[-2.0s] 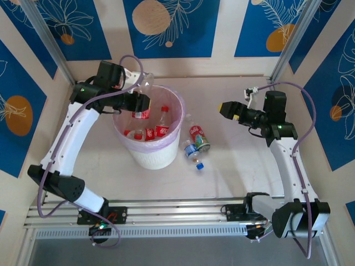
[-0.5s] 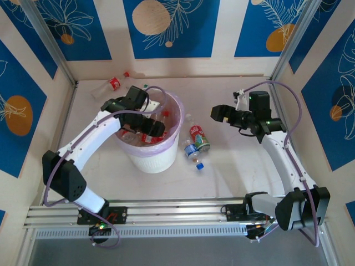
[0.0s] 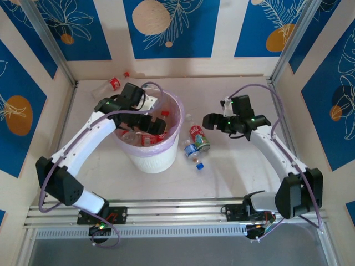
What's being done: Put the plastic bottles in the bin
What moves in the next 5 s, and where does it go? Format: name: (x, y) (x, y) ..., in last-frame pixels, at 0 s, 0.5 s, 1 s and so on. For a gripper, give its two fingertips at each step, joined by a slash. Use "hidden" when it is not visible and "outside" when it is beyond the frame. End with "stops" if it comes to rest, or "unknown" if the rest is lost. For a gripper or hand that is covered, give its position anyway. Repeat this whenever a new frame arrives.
white bin with purple liner: (150, 130) (150, 130) (150, 130) (150, 130) (150, 130) (152, 128) (157, 124) (159, 122) stops
cola bottle with red label: (142, 119) (141, 119) (141, 119) (141, 119) (141, 119) (141, 119) hidden hidden hidden (154, 111) (154, 111)
bottle with red and green label: (197, 134) (197, 134) (199, 131) (204, 131) (218, 112) (212, 108) (203, 106) (196, 100) (183, 92) (152, 74) (144, 97)
bottle with blue label and cap: (192, 153) (192, 153) (192, 153) (191, 154) (191, 154) (193, 153) (196, 152) (201, 150) (199, 150) stops
robot's left gripper: (144, 120)/(162, 127) (136, 110)/(156, 116) (140, 109)/(159, 112) (146, 106)/(163, 107) (156, 101)/(170, 98) (188, 102)/(200, 100) (199, 102)/(211, 101) (198, 98)/(208, 98) (190, 91)/(198, 90) (150, 72)/(160, 72) (141, 94)/(152, 98)
robot's right gripper: (209, 120)/(225, 124) (203, 134)/(217, 135) (201, 134)/(214, 134) (203, 136)/(214, 138) (215, 120)/(224, 123) (207, 118)/(213, 118) (200, 116)/(205, 116) (193, 111)/(197, 110) (191, 107)/(199, 104) (215, 103)/(225, 104) (221, 110)/(233, 115)

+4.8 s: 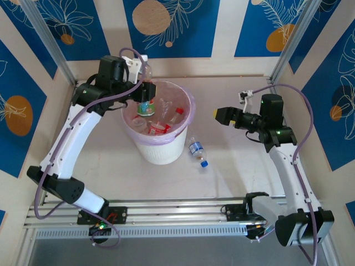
bottle with red and green label: (145, 89) (144, 110) (149, 115) (150, 117) (152, 119) (154, 121) stops
bottle with blue label and cap: (197, 151) (197, 152) (197, 152) (197, 152) (197, 152) (197, 152) (200, 150) (203, 148) (207, 146) (223, 124) (209, 112)
robot's left gripper: (141, 85)/(153, 87) (142, 105)/(153, 108) (145, 114)/(155, 117) (141, 109)/(160, 116) (145, 112)/(157, 115) (144, 112)/(160, 116) (141, 98)/(161, 100) (143, 98)/(162, 99) (146, 95)/(164, 95) (158, 90)/(171, 88) (182, 96)/(192, 95)
robot's right gripper: (218, 108)/(229, 112) (222, 111)/(234, 117) (223, 111)/(235, 117) (221, 116)/(234, 122) (206, 136)/(219, 140) (199, 149)/(215, 151) (196, 151)/(213, 154) (198, 152)/(213, 154) (205, 147)/(216, 148) (225, 128)/(235, 132) (209, 114)/(215, 114)

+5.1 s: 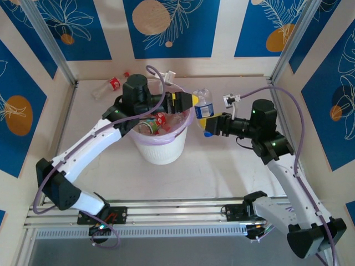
white bin with purple liner: (159, 122) (159, 122) (159, 122) (159, 122) (159, 122) (159, 122) (159, 122) (159, 122) (159, 122) (164, 120) (168, 118)
cola bottle with red label: hidden hidden hidden (154, 111) (154, 111) hidden hidden (157, 109) (158, 108) (162, 106) (166, 104)
bottle with red and green label: (156, 121) (156, 121) (156, 121) (156, 121) (156, 122) (158, 124) (159, 126) (159, 126) (160, 125) (164, 123) (167, 121)
bottle with blue label and cap: (204, 111) (200, 106) (198, 100) (169, 87) (150, 95) (152, 110) (155, 114) (154, 112) (154, 112) (159, 110) (163, 108)
robot's left gripper: (188, 98)/(197, 98) (199, 101)/(205, 100) (200, 96)/(205, 96) (168, 77)/(175, 76) (145, 92)/(154, 94) (151, 101)/(158, 105) (150, 105)/(164, 113) (148, 91)/(167, 102) (108, 94)/(130, 97) (117, 114)/(133, 112) (125, 113)/(137, 111)
robot's right gripper: (204, 114)/(210, 113) (197, 109)/(203, 108) (198, 105)/(206, 105) (220, 101)/(230, 103) (221, 109)/(231, 113) (221, 112)/(231, 115) (221, 112)/(231, 117) (216, 115)/(227, 119) (204, 108)/(216, 111) (191, 106)/(199, 107) (191, 105)/(197, 106)

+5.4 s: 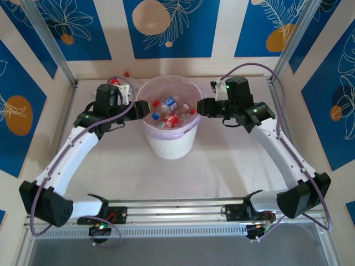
white bin with purple liner: (171, 116) (184, 114) (192, 113) stops
cola bottle with red label: (170, 102) (184, 100) (192, 98) stops
bottle with red and green label: (170, 120) (183, 117) (190, 116) stops
bottle with blue label and cap: (166, 107) (180, 105) (188, 103) stops
robot's left gripper: (138, 108)/(148, 106) (162, 98)/(174, 98) (141, 94)/(159, 94) (112, 89)/(132, 85) (94, 76)/(112, 71) (98, 86)/(114, 82) (101, 88)/(114, 86) (102, 80)/(119, 78) (99, 88)/(116, 86) (106, 104)/(115, 102) (107, 107)/(116, 105)
robot's right gripper: (201, 103)/(207, 104) (224, 103)/(230, 105) (221, 101)/(230, 104) (226, 94)/(242, 100) (242, 92)/(258, 99) (246, 96)/(261, 105) (246, 96)/(260, 106) (243, 96)/(257, 105) (246, 98)/(260, 107) (249, 99)/(264, 107) (250, 104)/(265, 112)

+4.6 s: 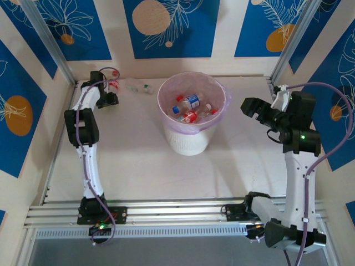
cola bottle with red label: (112, 90) (115, 85) (131, 76) (161, 75) (173, 82) (177, 83) (181, 81) (187, 79) (193, 77) (193, 90) (192, 98)
robot's left gripper: (106, 104)/(115, 102) (107, 107)/(117, 105) (118, 92)/(130, 91) (151, 99)/(161, 101) (166, 105)/(175, 107) (169, 107)/(177, 109) (158, 103)/(172, 108) (134, 112)/(148, 109) (136, 113)/(149, 107) (141, 107)/(151, 100) (142, 101)/(151, 94)
robot's right gripper: (250, 100)/(265, 108) (249, 105)/(263, 113) (241, 99)/(254, 106) (207, 83)/(218, 88) (181, 74)/(194, 78) (178, 65)/(187, 69) (184, 60)/(192, 62) (194, 55)/(205, 53) (190, 68)/(200, 58) (188, 87)/(194, 76) (184, 95)/(194, 73)

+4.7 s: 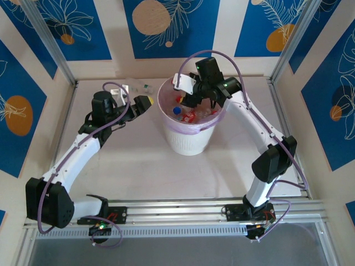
cola bottle with red label: (193, 95) (192, 99) (191, 103) (191, 106) (193, 107) (194, 108) stops
robot's left gripper: (142, 105)/(151, 98) (144, 102)/(153, 95) (150, 103)/(159, 97) (151, 101)/(160, 95) (141, 88)/(153, 81) (131, 86)/(145, 77) (131, 85)/(146, 76) (132, 89)/(147, 83) (125, 98)/(140, 95) (125, 93)/(140, 90) (129, 87)/(145, 88)
robot's right gripper: (187, 95)/(193, 79) (184, 87)/(194, 70) (177, 84)/(183, 79) (176, 93)/(181, 88) (183, 75)/(195, 66) (217, 85)/(230, 82) (229, 103)/(241, 103) (231, 105)/(244, 106) (231, 106)/(244, 107) stops

